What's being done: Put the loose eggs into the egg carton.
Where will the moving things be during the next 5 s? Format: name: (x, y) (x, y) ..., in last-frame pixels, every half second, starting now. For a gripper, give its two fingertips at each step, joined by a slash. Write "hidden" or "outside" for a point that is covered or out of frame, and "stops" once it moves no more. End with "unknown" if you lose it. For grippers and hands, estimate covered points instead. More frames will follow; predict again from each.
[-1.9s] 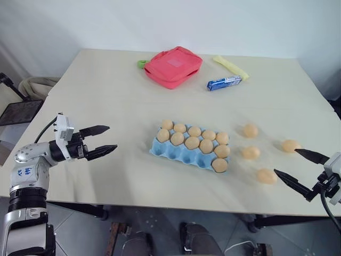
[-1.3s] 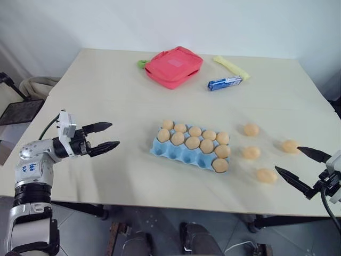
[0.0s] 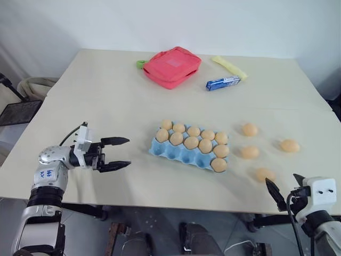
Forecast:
brown egg: (265, 175) (269, 166) (269, 161) (253, 151) (224, 146) (210, 150) (196, 153) (190, 155) (189, 155) (188, 153) (202, 154)
right gripper: (265, 178)/(293, 174) (255, 171)/(280, 167) (257, 161)/(280, 157) (243, 152)/(262, 148) (216, 149)/(232, 143) (203, 152)/(219, 141) (191, 155)/(207, 139) (180, 160)/(196, 142) (181, 158)/(194, 146) (181, 154)/(192, 145) (195, 155)/(206, 145)

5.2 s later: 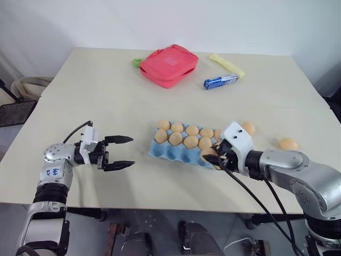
brown egg: (209, 155) (203, 158) (206, 159) (204, 158) (204, 158) (203, 158) (202, 158) (201, 158) hidden hidden (204, 158)
brown egg: hidden hidden (253, 154) (250, 153) (250, 153) (248, 152) (248, 148) (246, 131) (203, 138) (186, 151) (189, 155)
left gripper: (134, 139)/(135, 162) (133, 139)/(135, 162) (134, 138)/(136, 160) (137, 135)/(140, 157) (139, 135)/(141, 157) (140, 135)/(141, 158) (140, 138)/(141, 160) (140, 139)/(142, 162) stops
right gripper: (202, 156)/(213, 146) (197, 161)/(212, 143) (233, 154)/(251, 135) (271, 178)/(295, 163) (262, 175)/(286, 167) (244, 148)/(265, 143) (237, 149)/(257, 144) (235, 134)/(253, 129) (194, 143)/(209, 134) (177, 158)/(191, 143) (189, 155)/(204, 136)

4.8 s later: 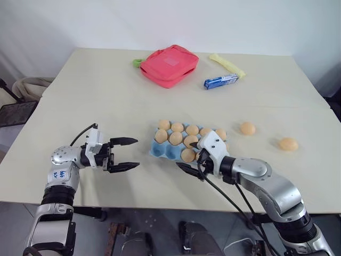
brown egg: (288, 144) (292, 146) (291, 146) (288, 144) (287, 143) (284, 138) (273, 116) (205, 122) (175, 143) (173, 150) (174, 151)
right gripper: (176, 163)/(190, 144) (208, 142)/(225, 124) (272, 130)/(298, 121) (287, 137)/(314, 132) (277, 137)/(302, 133) (269, 137)/(291, 130) (258, 115)/(278, 110) (191, 125)/(208, 116) (163, 149)/(177, 136) (159, 153)/(173, 136) (188, 138)/(204, 121)

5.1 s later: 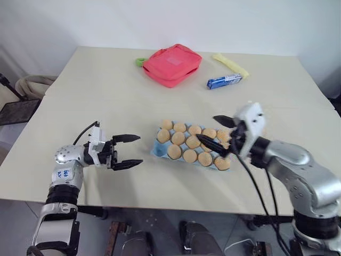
brown egg: hidden (250, 129) (248, 128) (246, 128) (237, 126) (213, 123) (190, 121) (164, 131) (155, 142) (154, 149) (156, 149)
left gripper: (141, 138)/(143, 161) (143, 135)/(145, 158) (144, 136)/(146, 159) (142, 132)/(145, 156) (139, 129)/(143, 153) (136, 129)/(140, 153) (133, 129)/(138, 152) (130, 130)/(135, 153) (129, 131)/(134, 153) (127, 125)/(135, 145) (126, 117)/(134, 136)
right gripper: (196, 134)/(213, 117) (271, 155)/(296, 144) (275, 148)/(298, 141) (251, 123)/(272, 119) (228, 125)/(247, 122) (204, 124)/(222, 119) (180, 123)/(197, 116) (155, 135)/(169, 126) (144, 146)/(158, 132) (152, 146)/(166, 125) (173, 138)/(185, 113)

